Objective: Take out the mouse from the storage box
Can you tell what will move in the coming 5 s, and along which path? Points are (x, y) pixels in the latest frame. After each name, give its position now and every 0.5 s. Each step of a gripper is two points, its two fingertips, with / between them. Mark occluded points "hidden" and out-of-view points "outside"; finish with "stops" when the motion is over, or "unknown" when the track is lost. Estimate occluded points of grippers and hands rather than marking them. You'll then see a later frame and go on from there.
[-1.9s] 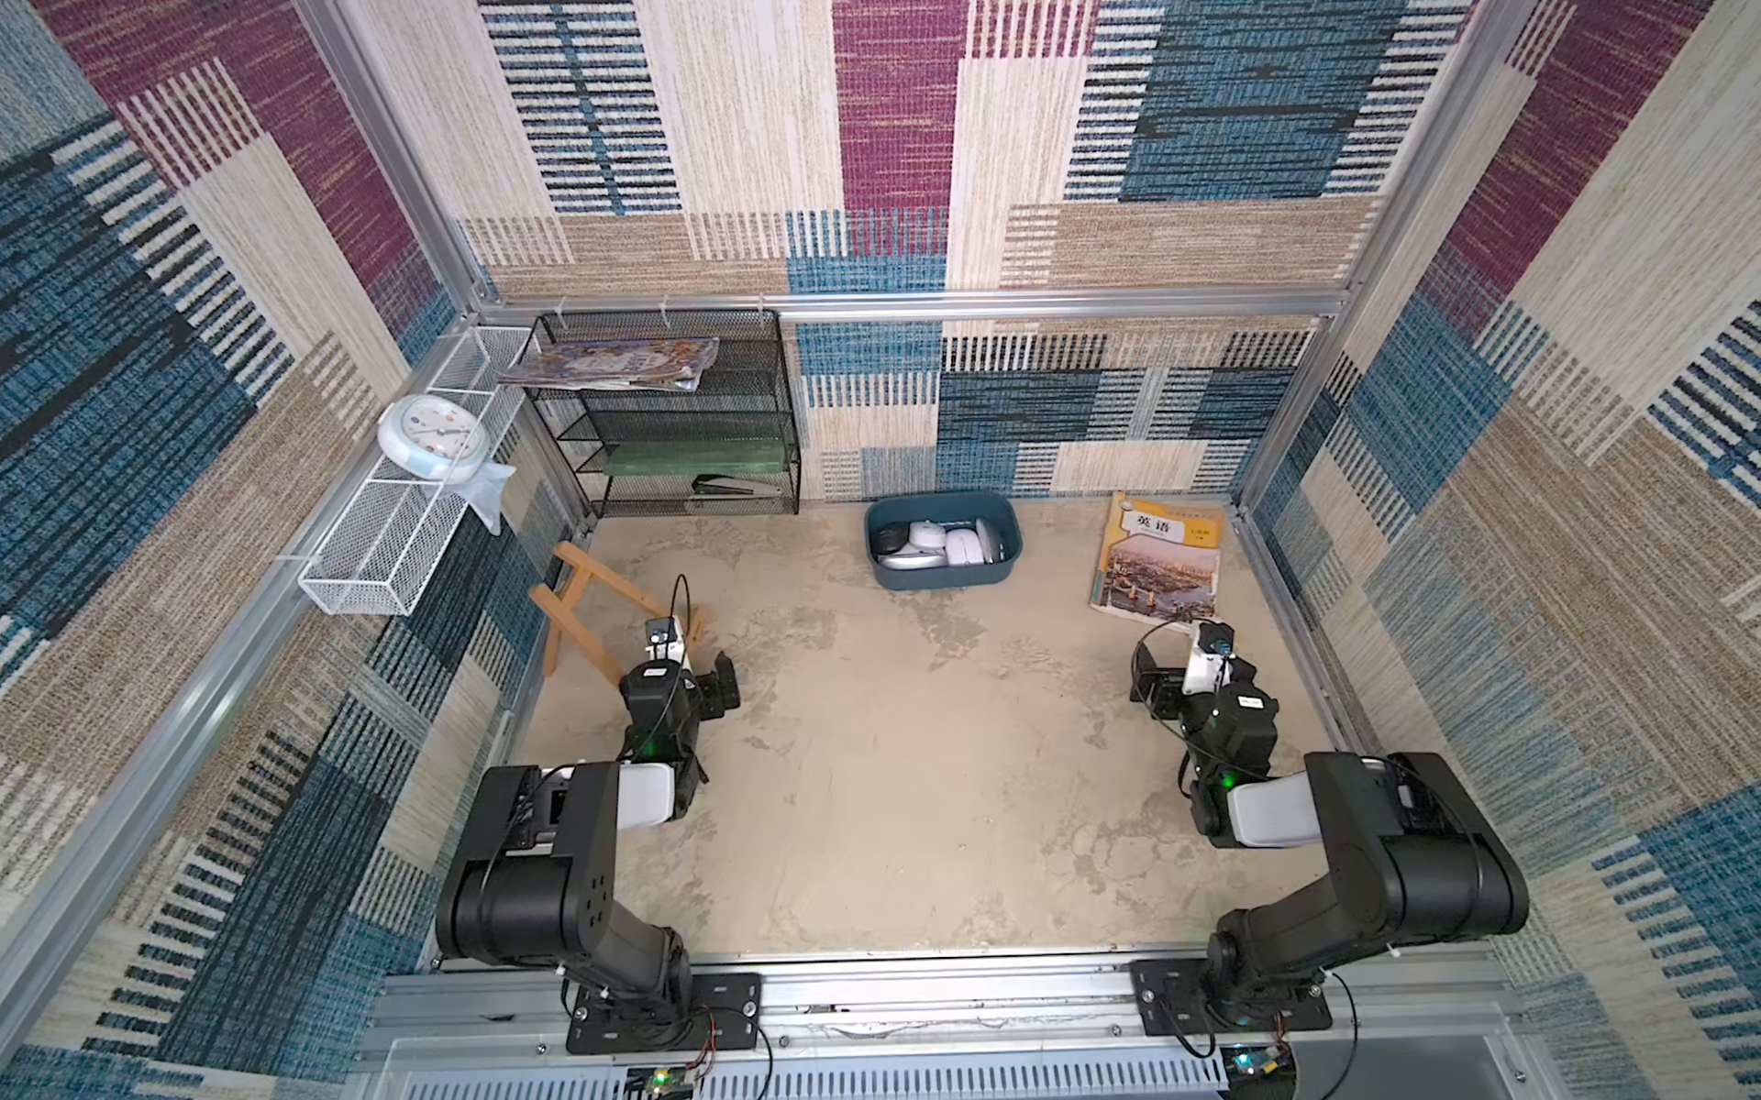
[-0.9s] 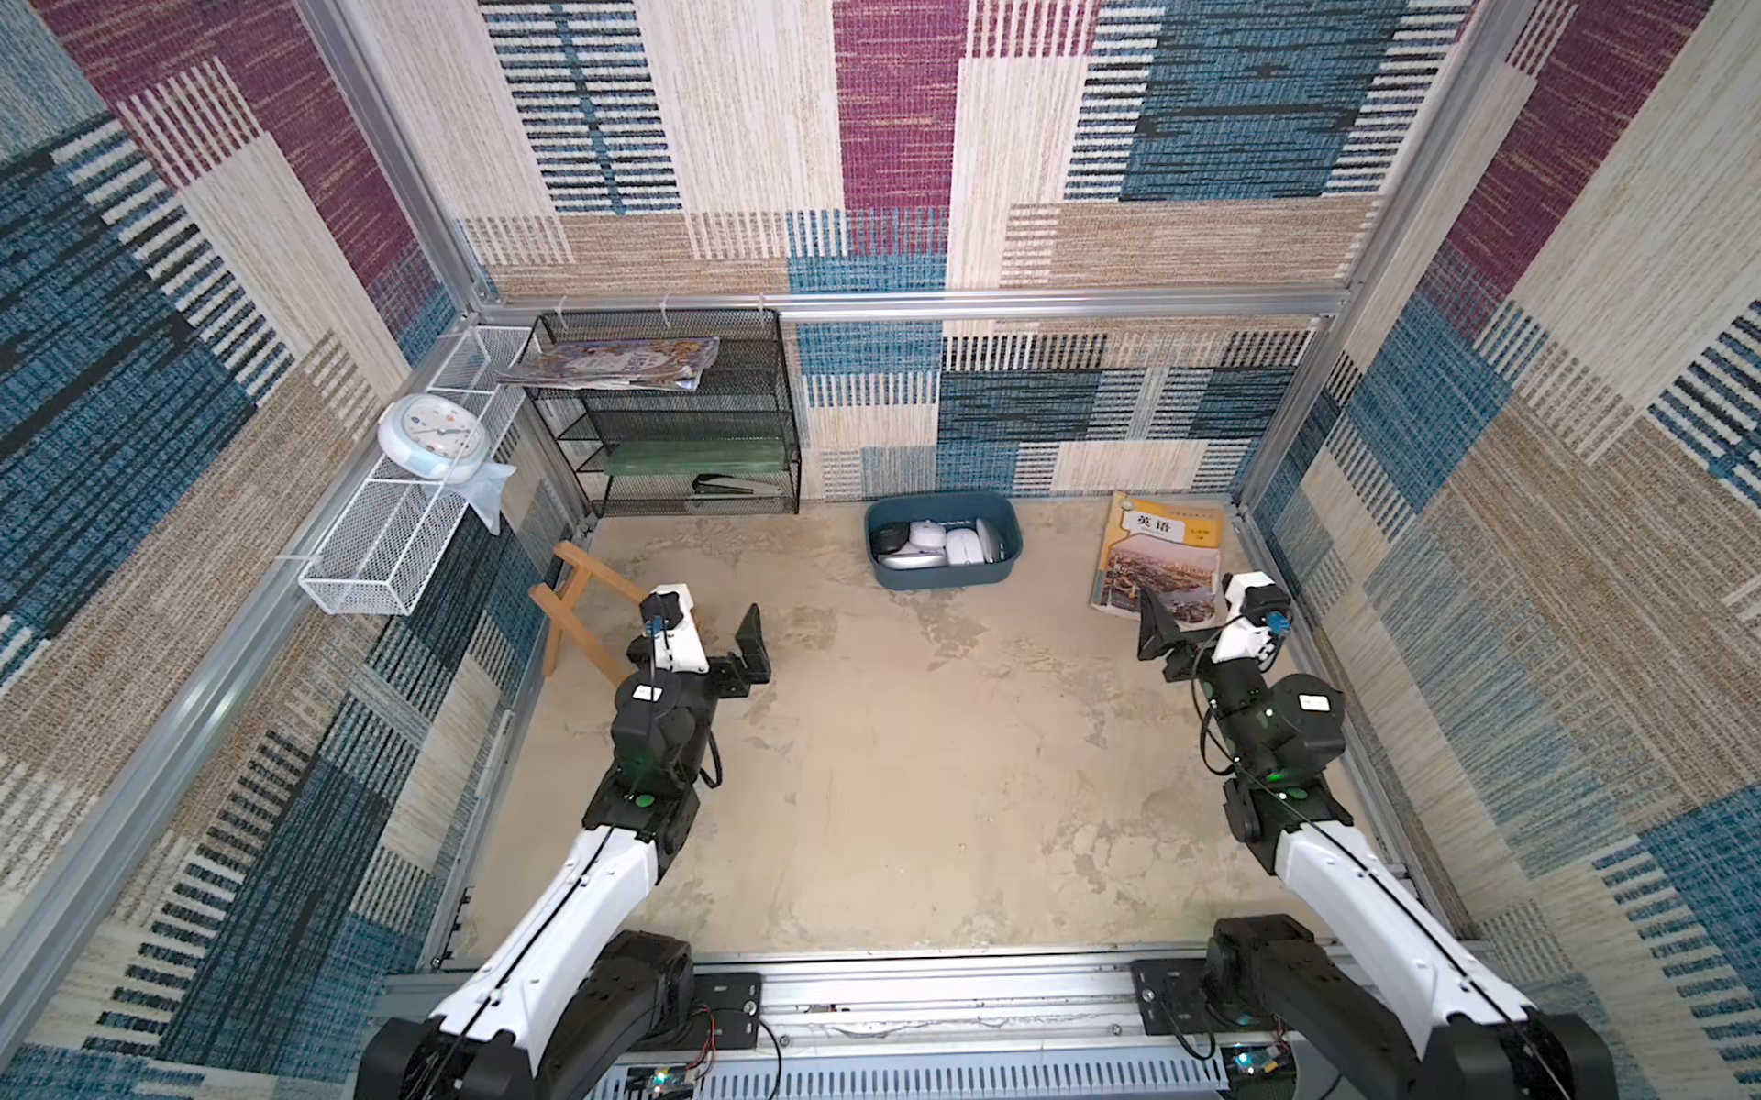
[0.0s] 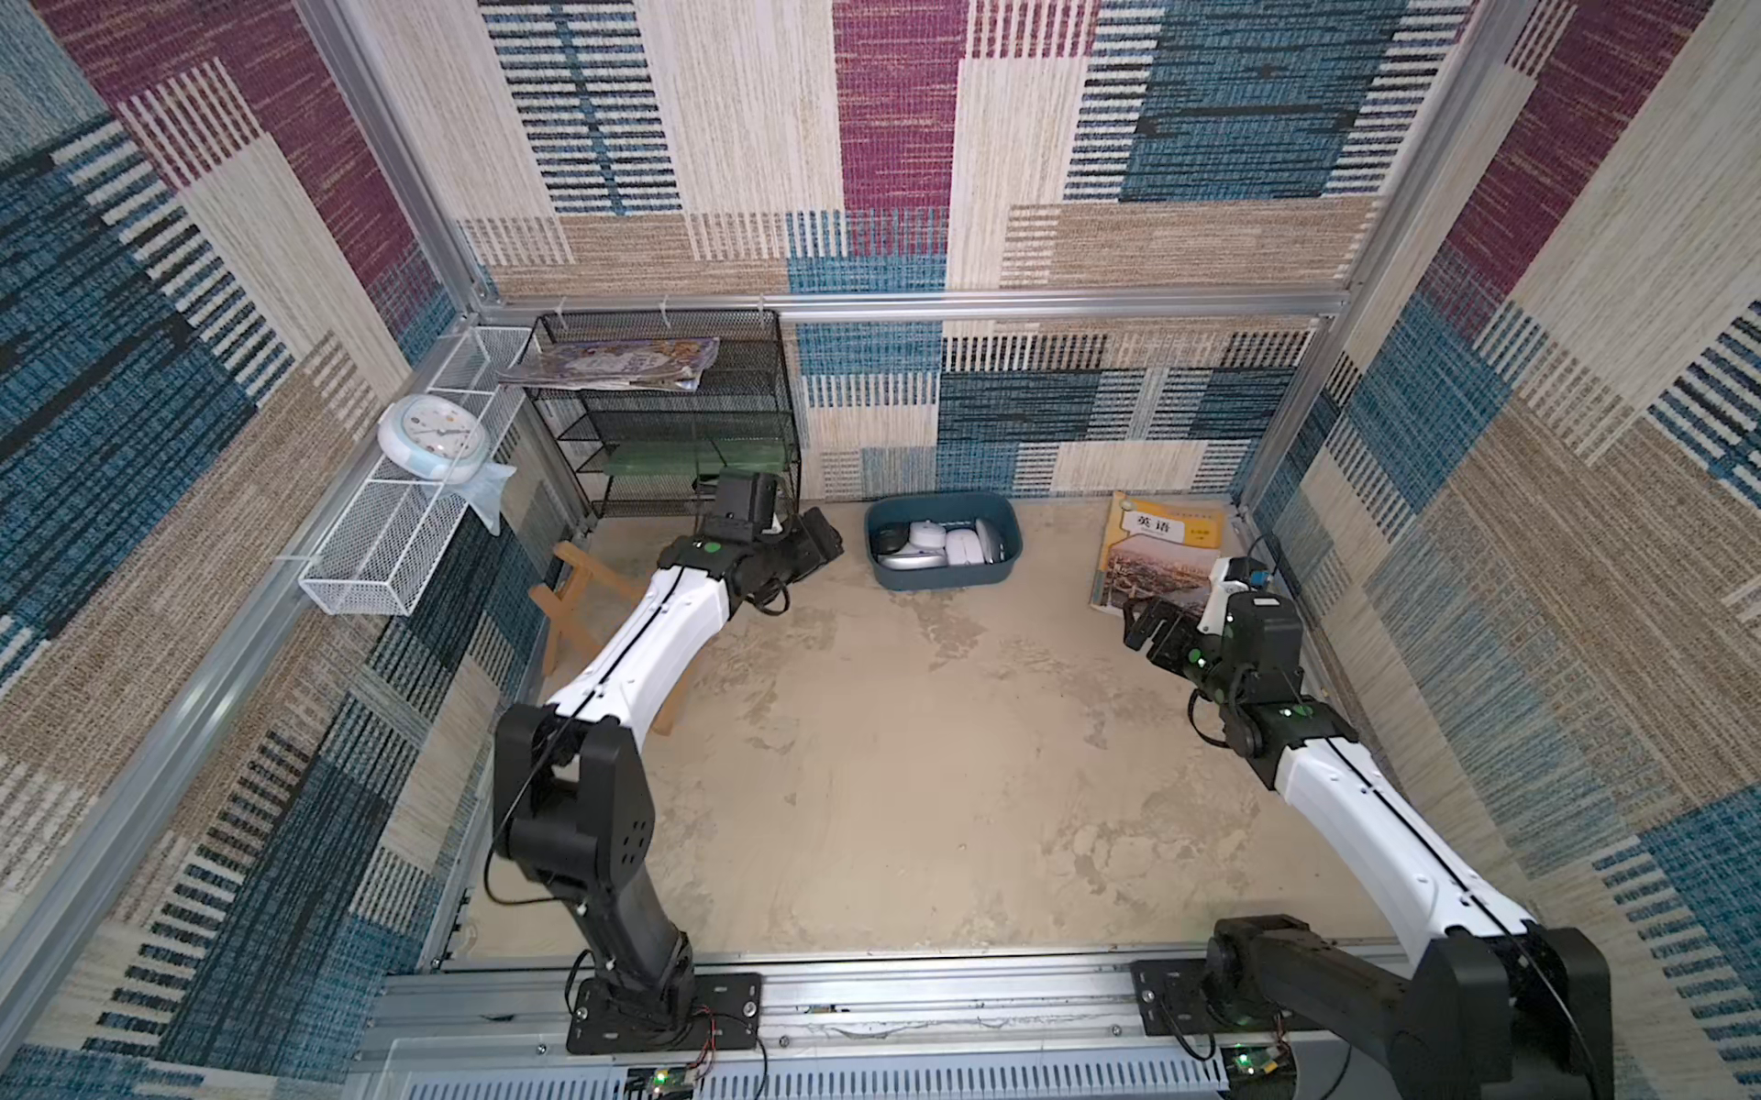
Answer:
teal storage box: (944, 539) (944, 539) (944, 539) (935, 546) (920, 584) (921, 646) (932, 686) (935, 709) stops
small white mouse: (927, 536) (927, 536) (927, 536) (917, 543) (900, 580) (905, 639) (918, 678) (922, 701) stops
black mouse: (891, 539) (891, 539) (891, 539) (883, 546) (866, 581) (866, 639) (877, 678) (880, 701) (876, 706) stops
slim silver mouse: (988, 542) (988, 542) (988, 542) (978, 548) (963, 589) (969, 655) (985, 698) (991, 723) stops
long white mouse: (963, 547) (963, 547) (963, 547) (953, 554) (938, 595) (943, 661) (958, 703) (963, 726) stops
light grey mouse: (911, 555) (911, 555) (911, 555) (902, 562) (887, 600) (888, 665) (898, 709) (900, 734) stops
robot's left gripper: (789, 572)/(838, 538) (855, 574)/(888, 551) (866, 563)/(884, 550) (868, 565)/(872, 562) (847, 594)/(851, 592) (828, 664)/(832, 661) (846, 718)/(851, 715) (837, 711)/(874, 691) (849, 718)/(886, 700) (825, 701)/(872, 682) (871, 685)/(930, 680)
robot's right gripper: (1128, 601)/(1186, 629) (1100, 624)/(1157, 645) (1092, 629)/(1149, 648) (1089, 631)/(1145, 649) (1061, 628)/(1121, 643) (1016, 653)/(1075, 666) (996, 686)/(1053, 700) (981, 694)/(1036, 708) (967, 691)/(1017, 704) (973, 680)/(1028, 689) (1014, 684)/(1077, 688)

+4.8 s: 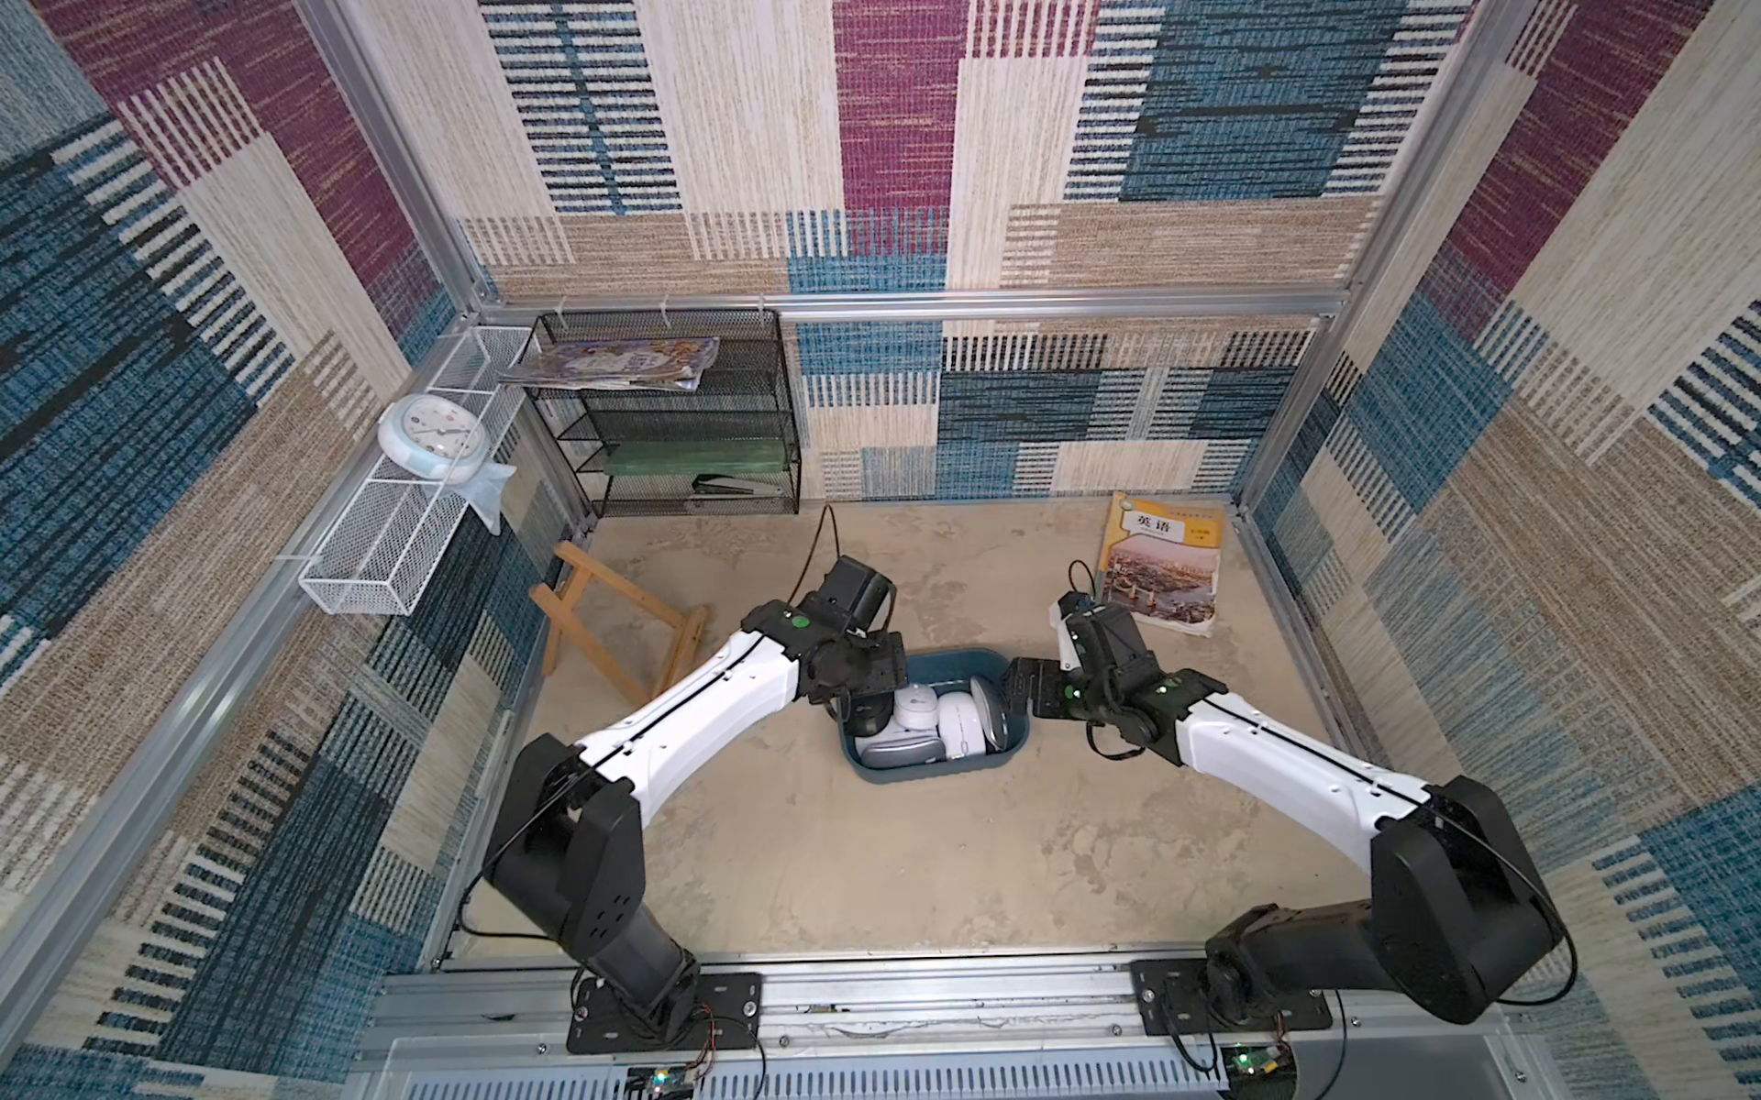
small white mouse: (914, 707) (914, 707) (914, 707) (914, 707) (914, 705) (916, 698) hidden (765, 803) stops
robot's left gripper: (845, 682)/(900, 671) (900, 689)/(956, 692) (896, 700)/(947, 708) (898, 708)/(941, 716) (900, 705)/(940, 713) (888, 693)/(934, 699) (823, 721)/(871, 721) (745, 798)/(790, 783) (742, 822)/(785, 805) (731, 810)/(786, 785) (672, 778)/(742, 744)
robot's right gripper: (998, 682)/(1059, 687) (1033, 683)/(1098, 687) (1043, 683)/(1109, 689) (1043, 685)/(1108, 692) (1042, 685)/(1107, 692) (1035, 679)/(1098, 686) (1011, 670)/(1072, 676) (957, 677)/(1017, 677) (881, 706)/(940, 695) (851, 724)/(908, 705) (847, 726)/(904, 702)

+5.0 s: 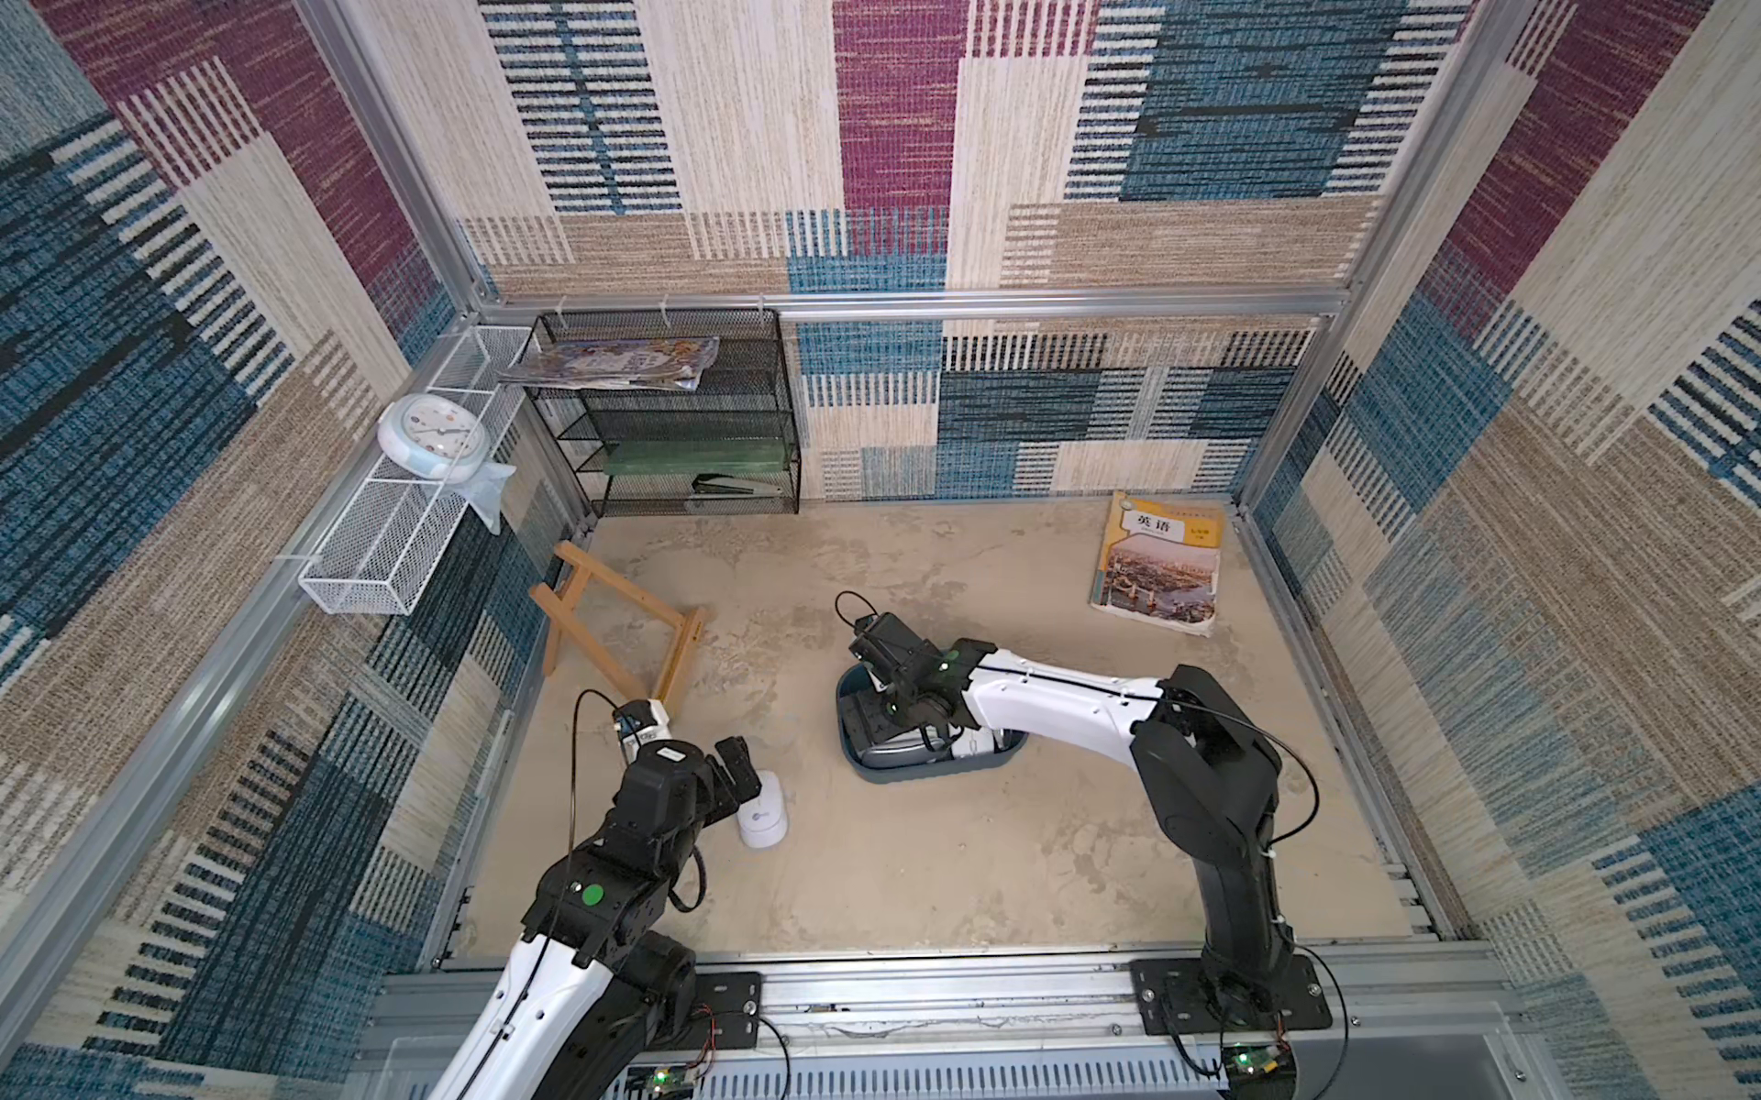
black mouse: hidden hidden hidden (878, 712) (878, 712) (891, 704) (880, 755) (858, 813) (845, 838) stops
robot's left gripper: (672, 778)/(742, 744) (657, 776)/(729, 743) (658, 776)/(731, 744) (660, 773)/(732, 741) (661, 773)/(733, 741) (662, 773)/(733, 741) (656, 774)/(727, 741) (637, 784)/(708, 746) stops
robot's right gripper: (847, 726)/(904, 702) (858, 721)/(910, 697) (867, 716)/(923, 692) (873, 714)/(912, 698) (866, 718)/(907, 703) (871, 704)/(911, 691) (863, 755)/(904, 740) (838, 820)/(879, 796) (828, 851)/(870, 826) stops

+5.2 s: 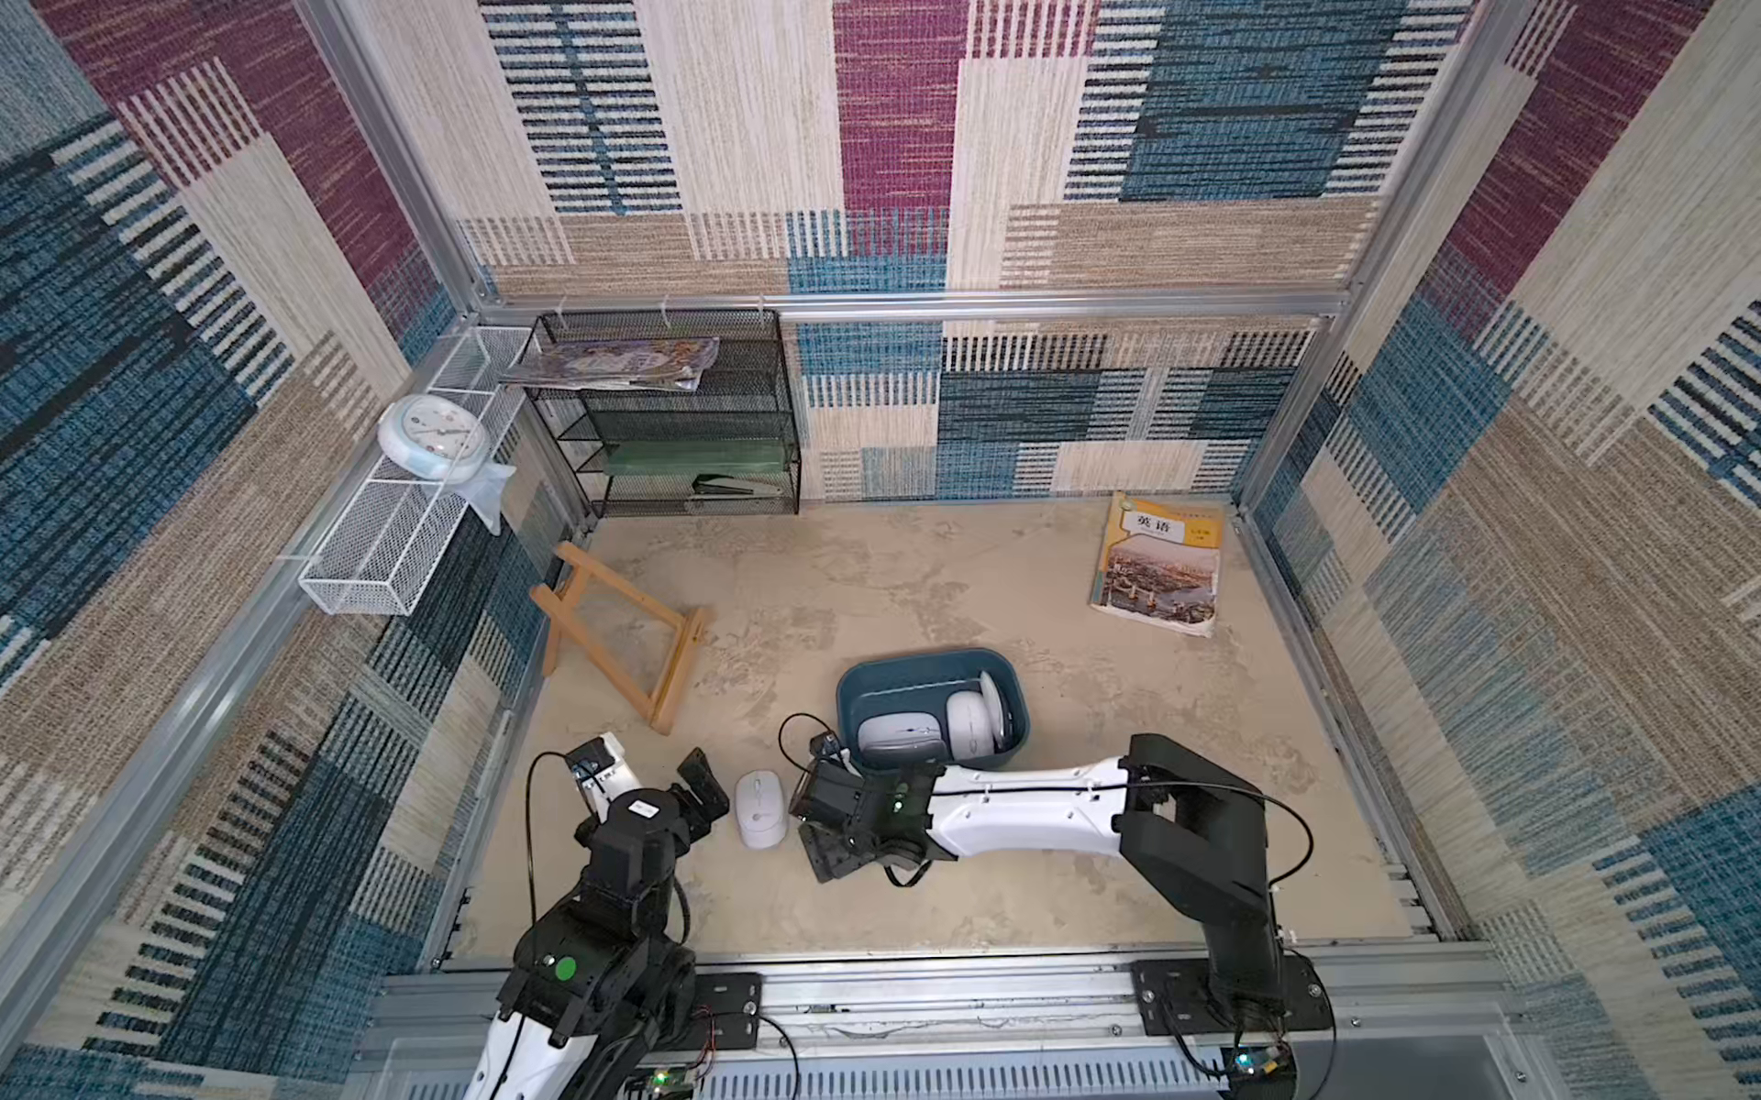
slim silver mouse: (991, 712) (991, 712) (991, 712) (991, 712) (991, 712) (991, 712) (991, 712) (991, 712) (986, 707) (958, 710) (931, 770)
robot's left gripper: (629, 794)/(699, 753) (625, 796)/(695, 752) (698, 735)/(764, 696) (869, 688)/(933, 677) (963, 692)/(1012, 692) (979, 702)/(1011, 702) (987, 705)/(1009, 704) (984, 707)/(1009, 706) (978, 703)/(998, 702) (954, 702)/(974, 700) (917, 788)/(935, 786)
robot's right gripper: (812, 848)/(867, 820) (843, 768)/(910, 736) (953, 697)/(1028, 672) (1063, 691)/(1142, 695) (1075, 720)/(1149, 727) (1074, 718)/(1147, 726) (1074, 718)/(1148, 726) (1074, 717)/(1147, 725) (1072, 718)/(1146, 726) (1072, 713)/(1146, 721) (1066, 691)/(1139, 698)

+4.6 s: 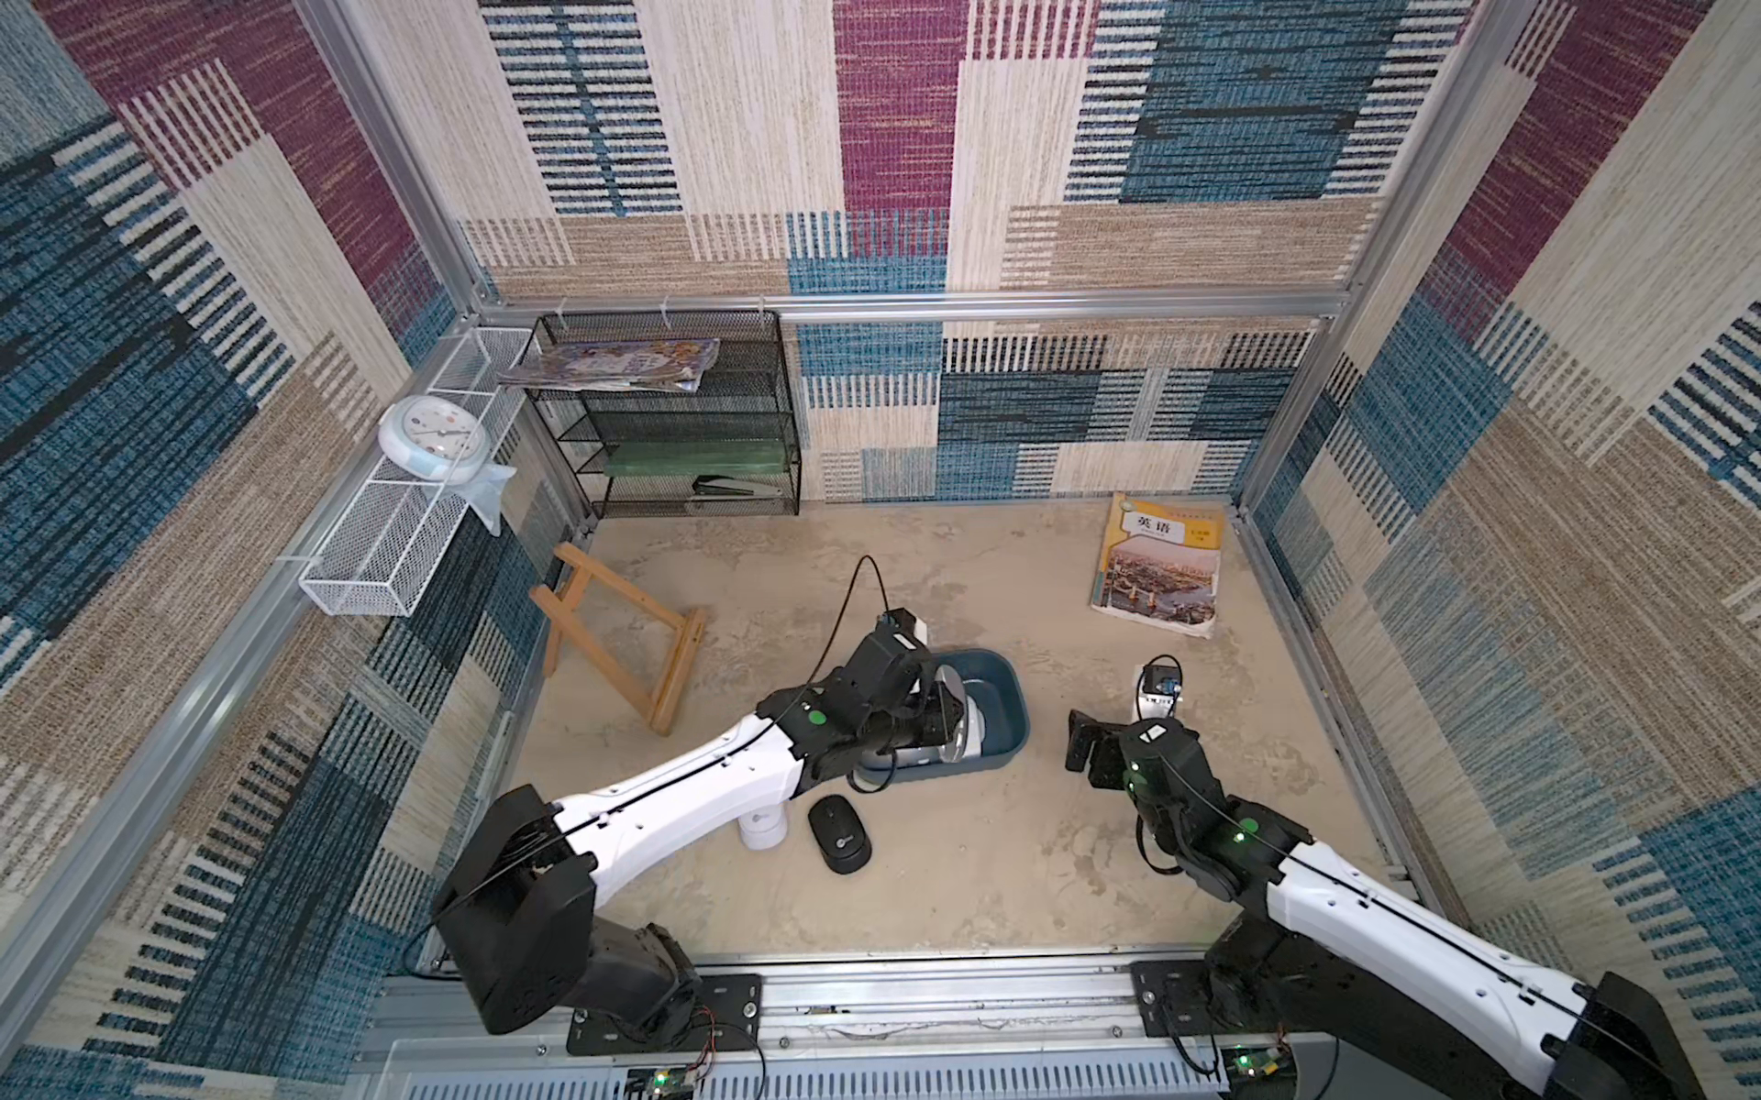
slim silver mouse: (949, 712) (926, 785) (914, 837) (924, 847) stops
robot's left gripper: (942, 712)/(961, 709) (911, 798)/(928, 795) (898, 839)/(916, 836) (915, 852)/(934, 851) (919, 849)/(953, 847) (891, 836)/(941, 834) (746, 754)/(823, 752) (677, 761)/(760, 751) (667, 761)/(751, 748) stops
robot's right gripper: (1073, 713)/(1146, 721) (1064, 689)/(1136, 695) (1052, 695)/(1123, 703) (1048, 694)/(1116, 702) (1050, 700)/(1118, 708) (1041, 699)/(1109, 706) (1000, 684)/(1067, 686) (942, 706)/(1003, 698) (926, 716)/(985, 707) stops

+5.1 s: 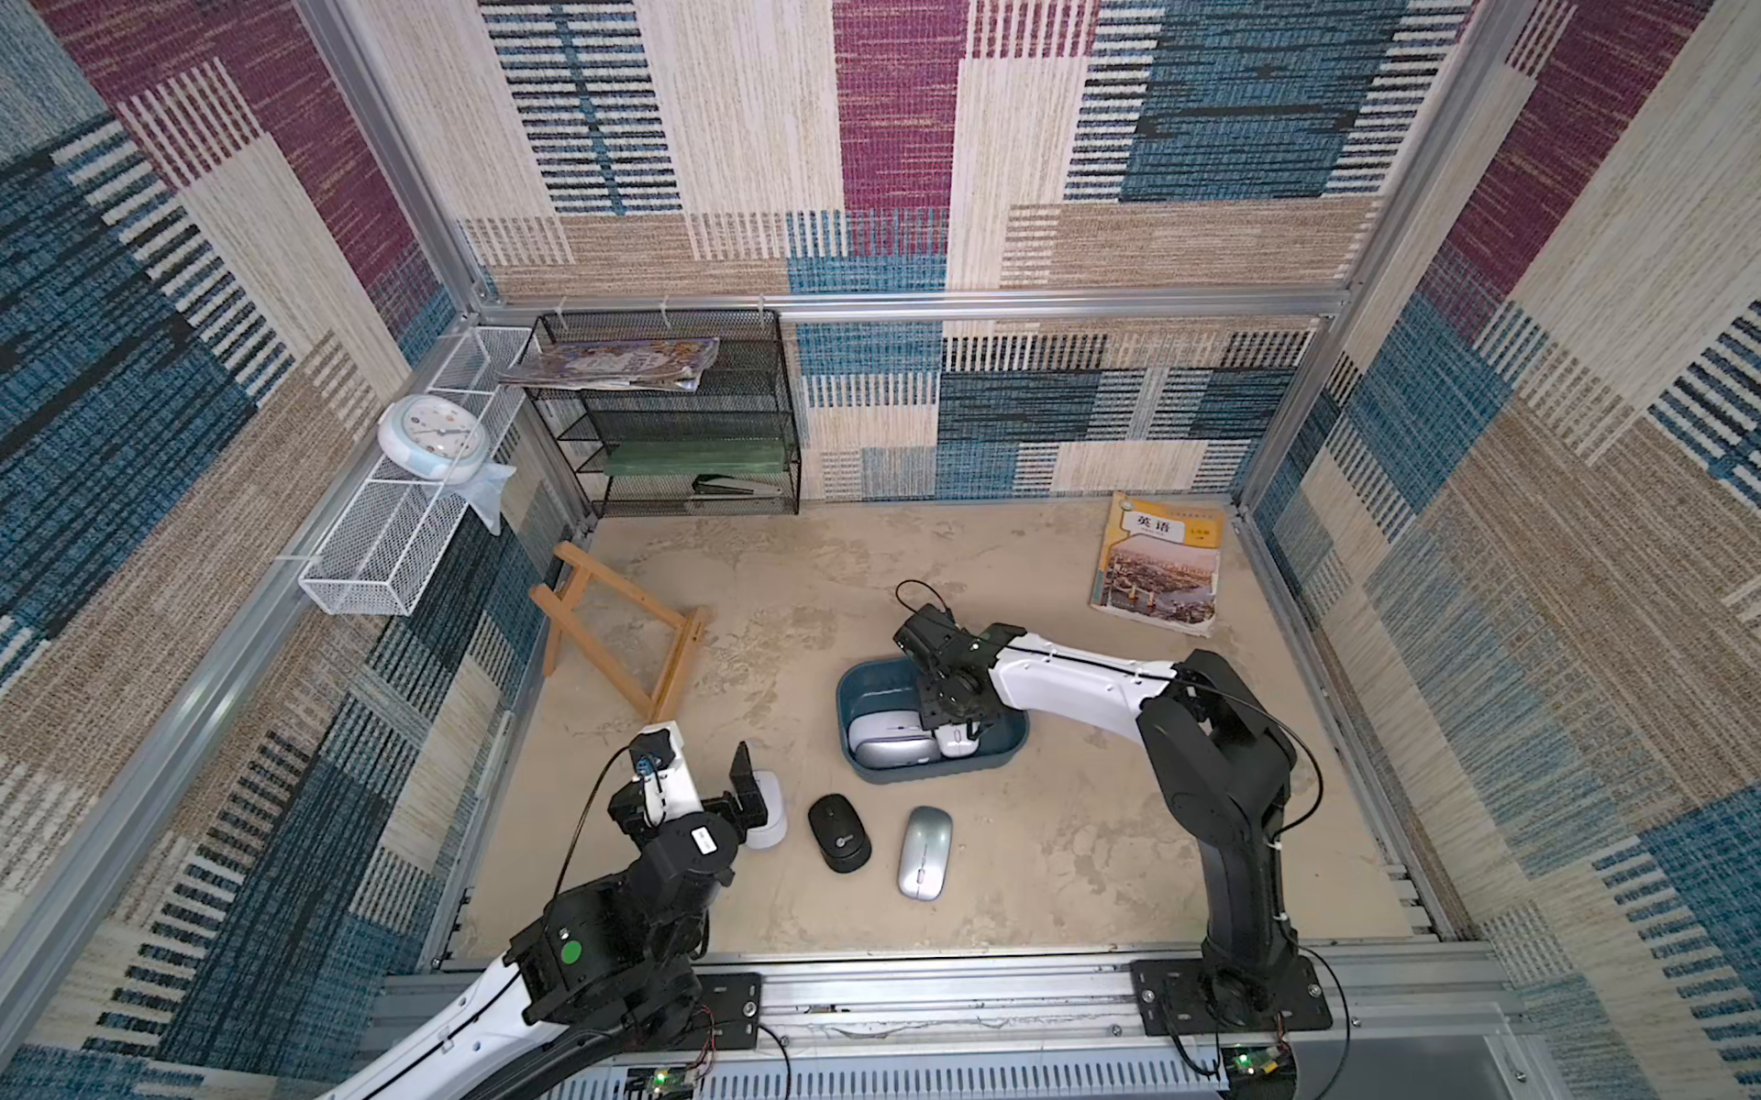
long white mouse: (952, 723) (952, 720) (957, 709) (973, 738) (994, 774) (1023, 823) stops
robot's left gripper: (660, 763)/(744, 746) (659, 763)/(743, 746) (661, 763)/(744, 747) (661, 762)/(745, 747) (665, 762)/(749, 748) (679, 759)/(763, 748) (697, 752)/(781, 747) (702, 751)/(785, 747) (729, 743)/(810, 748) (835, 674)/(910, 691) (874, 709)/(923, 731)
robot's right gripper: (930, 710)/(971, 702) (928, 710)/(980, 699) (931, 701)/(973, 692) (930, 688)/(974, 679) (961, 766)/(1007, 757) (994, 813)/(1041, 808) (1001, 826)/(1048, 821) (990, 816)/(1039, 811) (982, 801)/(1039, 792) (1025, 758)/(1098, 745) (1035, 753)/(1107, 742)

